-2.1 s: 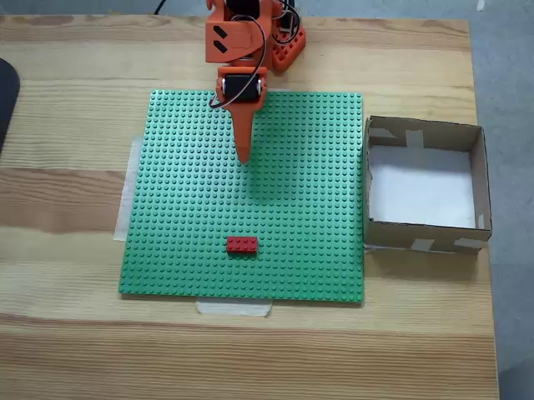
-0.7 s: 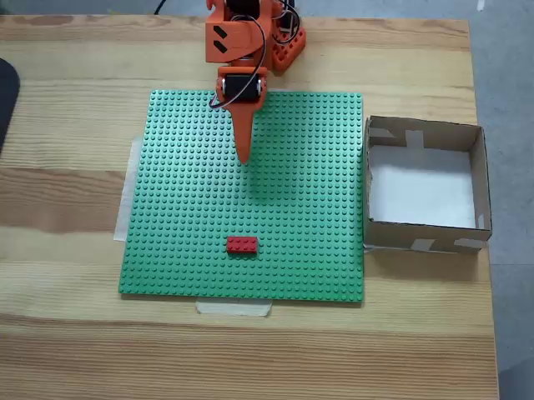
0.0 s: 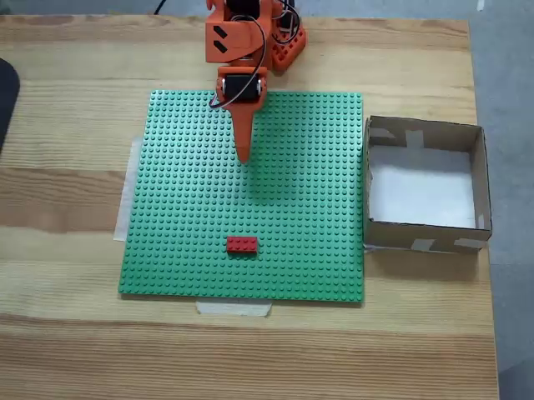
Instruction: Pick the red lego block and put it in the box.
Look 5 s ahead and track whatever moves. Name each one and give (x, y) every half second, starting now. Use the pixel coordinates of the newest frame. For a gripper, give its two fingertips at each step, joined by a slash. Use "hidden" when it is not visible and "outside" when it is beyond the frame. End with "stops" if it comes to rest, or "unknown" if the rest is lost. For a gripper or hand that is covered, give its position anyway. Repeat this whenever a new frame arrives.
orange robot gripper: (244, 162)/(244, 159) (244, 162)/(244, 159) (244, 162)/(244, 159) (243, 162)/(243, 160) (240, 163)/(241, 160) (234, 165)/(234, 163) (227, 176)/(228, 172) (220, 191)/(222, 183) (217, 209)/(219, 192) (222, 223)/(224, 203) (227, 238)/(229, 214)

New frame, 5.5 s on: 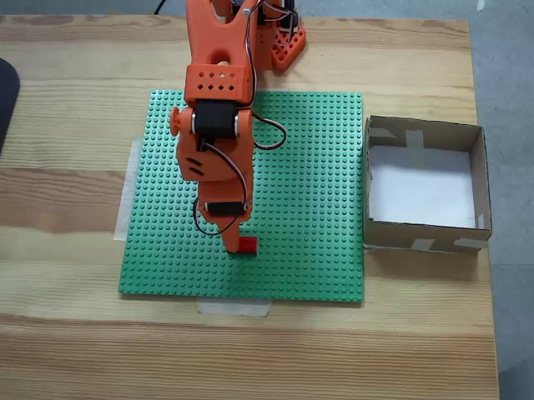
red lego block: (242, 245) (242, 245) (242, 245) (242, 245) (242, 245) (242, 245) (250, 239) (260, 231) (279, 219) (345, 189) (404, 160)
orange robot gripper: (232, 252)/(234, 225) (231, 260)/(233, 232) (234, 263)/(235, 235) (238, 265)/(238, 236) (237, 264)/(238, 237) (237, 255)/(238, 237) (245, 247)/(245, 231) (255, 239)/(255, 224) (275, 227)/(273, 211) (346, 196)/(341, 182) (408, 165)/(399, 153)

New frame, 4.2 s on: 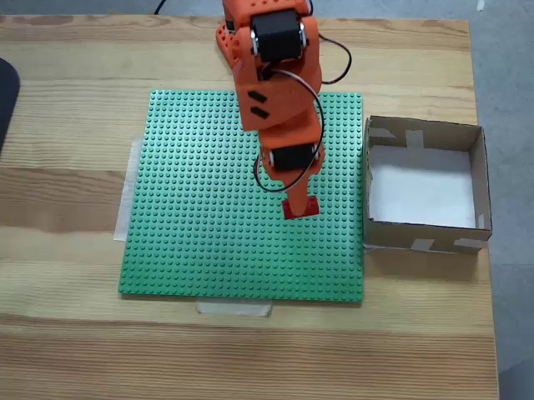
red lego block: (300, 208) (375, 177) (423, 148) (431, 147) (431, 149) (430, 152) (429, 157) (426, 170) (423, 186) (421, 191) (421, 191)
orange robot gripper: (299, 215)/(296, 199) (378, 183)/(370, 170) (429, 153)/(418, 142) (437, 152)/(427, 141) (436, 154)/(426, 142) (435, 157)/(425, 146) (434, 161)/(423, 150) (435, 167)/(421, 153) (412, 158)/(401, 146) (341, 139)/(338, 135) (266, 141)/(266, 138)

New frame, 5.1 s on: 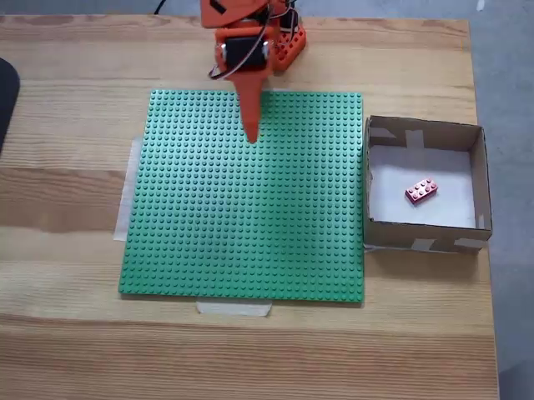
orange robot gripper: (252, 142)/(252, 139) (247, 152)/(247, 150) (245, 159)/(245, 157) stops

